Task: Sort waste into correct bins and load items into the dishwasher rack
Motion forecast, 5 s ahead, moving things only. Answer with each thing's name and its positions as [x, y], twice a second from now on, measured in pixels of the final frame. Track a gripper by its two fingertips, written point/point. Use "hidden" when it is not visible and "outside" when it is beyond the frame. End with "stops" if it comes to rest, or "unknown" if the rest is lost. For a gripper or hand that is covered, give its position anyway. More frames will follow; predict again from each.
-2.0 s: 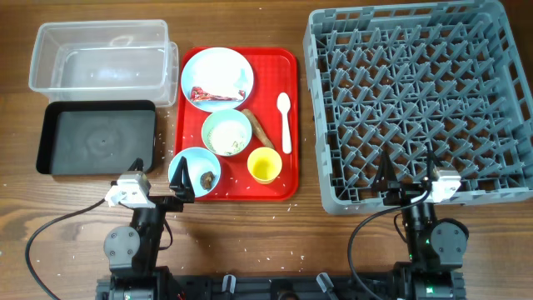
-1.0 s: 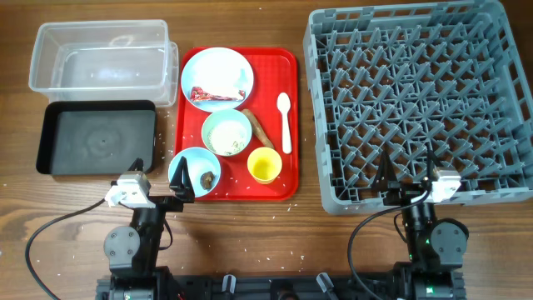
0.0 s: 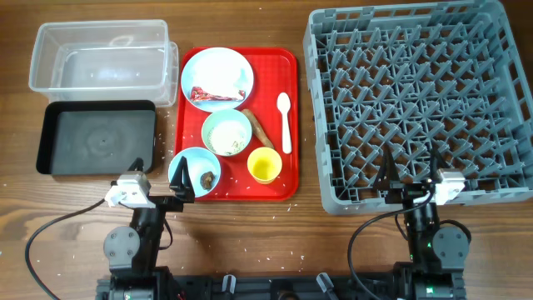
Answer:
crumpled white napkin: [218, 73] [218, 73] [218, 73] [218, 73] hidden hidden hidden hidden [131, 69] stops
robot's left gripper: [142, 158]/[183, 158] [132, 147]/[177, 149] [129, 88]/[174, 81] [178, 59]/[217, 53] [202, 92]/[234, 72] [220, 89]/[223, 87] [215, 46]/[215, 46] [122, 48]/[122, 48] [105, 66]/[141, 52] [203, 82]/[229, 79] [213, 101]/[238, 75]
robot's right gripper: [388, 149]/[431, 148] [401, 143]/[452, 141] [394, 103]/[446, 96] [374, 94]/[417, 93] [368, 101]/[410, 101] [368, 101]/[410, 101] [368, 102]/[409, 102] [368, 102]/[409, 102] [368, 102]/[410, 102] [369, 101]/[410, 101] [367, 104]/[408, 105]

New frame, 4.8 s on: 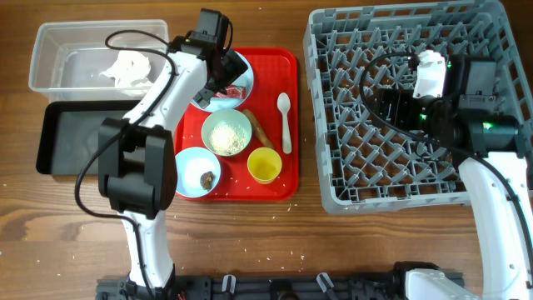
red wrapper: [220, 89] [223, 88] hidden hidden [90, 91] stops
green bowl: [227, 133] [227, 133] [227, 133] [227, 133] [227, 133] [214, 131] [182, 128] [137, 127] [108, 115] [106, 112] [171, 118]
white rice: [226, 137] [226, 137] [226, 137] [226, 137] [226, 137] [213, 136] [181, 133] [133, 134] [111, 144] stops
robot's left gripper: [209, 95]/[238, 70] [221, 93]/[228, 86] [208, 73]/[208, 73] [95, 39]/[96, 38] [134, 80]/[162, 60] [246, 123]/[263, 124] [252, 130]/[253, 130] [152, 109]/[152, 109] [99, 98]/[99, 98] [86, 96]/[86, 96] [180, 85]/[180, 85]

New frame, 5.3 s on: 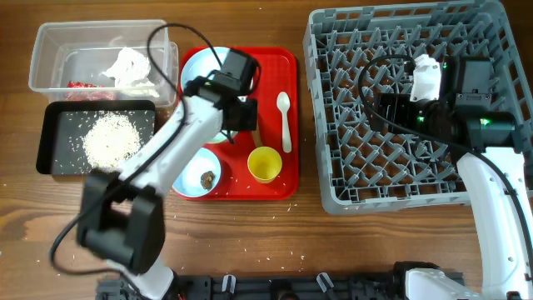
green bowl: [220, 122] [225, 127] [225, 127] [225, 127] [225, 127] [225, 127] [227, 127] [232, 125] stops
light blue bowl: [194, 172] [194, 172] [162, 154] [129, 136] [97, 118] [98, 110] [149, 127] [202, 162] stops
yellow cup: [265, 165] [265, 165] [265, 165] [265, 165] [265, 165] [265, 165] [265, 165] [265, 165] [265, 165] [277, 128] [282, 98]
small brown food scrap: [207, 179] [207, 179] hidden hidden hidden hidden [103, 165] [103, 165] [103, 165] hidden hidden
robot's left gripper: [241, 118]/[241, 118] [214, 145]/[241, 144] [222, 166]/[227, 166] [208, 129]/[208, 129] [94, 100]/[94, 99] [68, 94]/[68, 94] [195, 119]/[195, 119] [223, 165]/[241, 164] [243, 156]/[263, 157] [262, 156]/[262, 156] [269, 98]/[269, 98]
robot's right gripper: [366, 107]/[406, 108] [366, 106]/[406, 106] [366, 105]/[406, 106] [367, 92]/[408, 93] [367, 96]/[407, 98] [366, 100]/[406, 102] [366, 101]/[406, 103] [366, 102]/[406, 104] [366, 102]/[406, 104] [353, 106]/[388, 107] [316, 109]/[317, 78]

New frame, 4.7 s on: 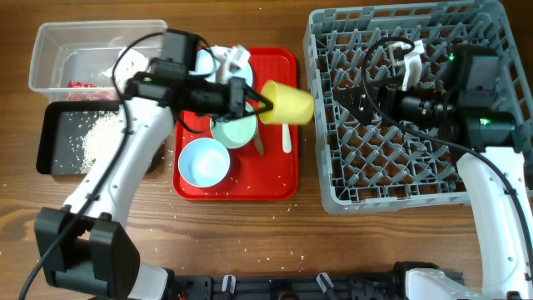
green bowl: [233, 124] [233, 124] [233, 124] [233, 124] [233, 124] [233, 124] [233, 124] [233, 124] [233, 117] [236, 110] [357, 81]
yellow cup: [286, 103] [279, 95] [277, 97] [359, 124] [357, 138] [354, 153] [352, 167] stops
robot's left gripper: [273, 107]/[273, 107] [269, 98]/[269, 98] [268, 100]/[268, 95] [222, 101]/[237, 94] [189, 105]/[210, 99] [164, 108]/[186, 97] [127, 113]/[164, 93] stops
robot's right gripper: [337, 95]/[362, 87] [298, 116]/[295, 85] [292, 110]/[291, 89] [365, 126]/[389, 129] [350, 158]/[378, 160] [322, 90]/[355, 89] [254, 103]/[271, 100] [251, 109]/[261, 107] [257, 111]/[257, 111] [261, 103]/[261, 103] [388, 80]/[388, 80]

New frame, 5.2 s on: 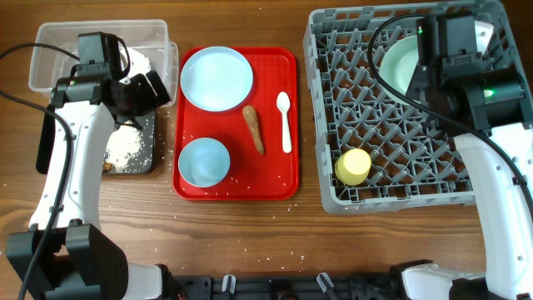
green bowl: [406, 70] hidden hidden [356, 26] [339, 42] [333, 62] stops
light blue bowl: [204, 163] [204, 163] [204, 163] [204, 163] [204, 163] [204, 163] [204, 163] [215, 157] [276, 131] [338, 105] [374, 90]
robot's right gripper: [447, 79]/[447, 79] [442, 73]/[442, 73] [404, 12]/[404, 12] [366, 27]/[367, 27] [325, 52]/[342, 36] [277, 71]/[313, 48] [219, 150]/[232, 148] [239, 154]/[239, 154] [437, 83]/[438, 83] [388, 89]/[388, 89] [394, 87]/[394, 87]

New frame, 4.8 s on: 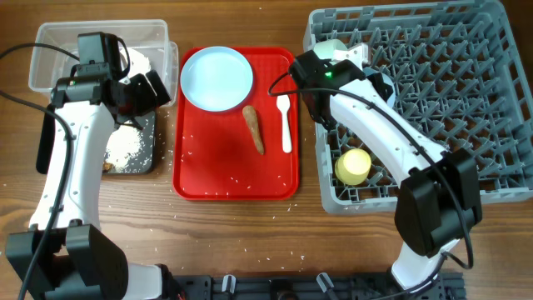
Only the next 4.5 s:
light blue bowl: [375, 90] [372, 90] [369, 90] hidden hidden hidden [343, 114] stops
light blue plate: [217, 79] [217, 79] [217, 79] [217, 79] [217, 79] [217, 79] [217, 79] [224, 69] [233, 56] [242, 43]
robot's right gripper: [391, 90]/[391, 90] [373, 82]/[373, 81] [375, 78]/[375, 78] [352, 88]/[353, 88] [297, 113]/[321, 81] [224, 100]/[263, 78] [223, 66]/[258, 63] [243, 81]/[259, 84] [251, 88]/[252, 88] [285, 32]/[286, 32]

